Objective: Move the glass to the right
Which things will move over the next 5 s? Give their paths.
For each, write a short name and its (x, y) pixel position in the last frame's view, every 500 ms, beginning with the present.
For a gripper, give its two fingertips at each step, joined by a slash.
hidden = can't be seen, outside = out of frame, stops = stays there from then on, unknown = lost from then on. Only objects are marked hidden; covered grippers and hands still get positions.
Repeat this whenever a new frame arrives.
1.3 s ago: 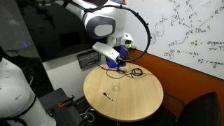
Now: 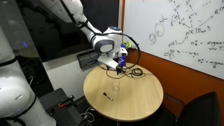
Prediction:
clear drinking glass: (116, 86) (116, 86) (116, 86) (116, 86) (116, 86) (117, 88) (120, 93) (123, 99) stops
gripper: (118, 74)/(109, 70) (121, 81)/(114, 77) (122, 85)/(115, 81) (120, 89)/(116, 85) (120, 87)/(119, 86) (121, 87)/(121, 87) (129, 92)/(128, 91) (128, 100)/(127, 100) (127, 101)/(126, 100) (129, 98)/(125, 94) (128, 90)/(120, 83)

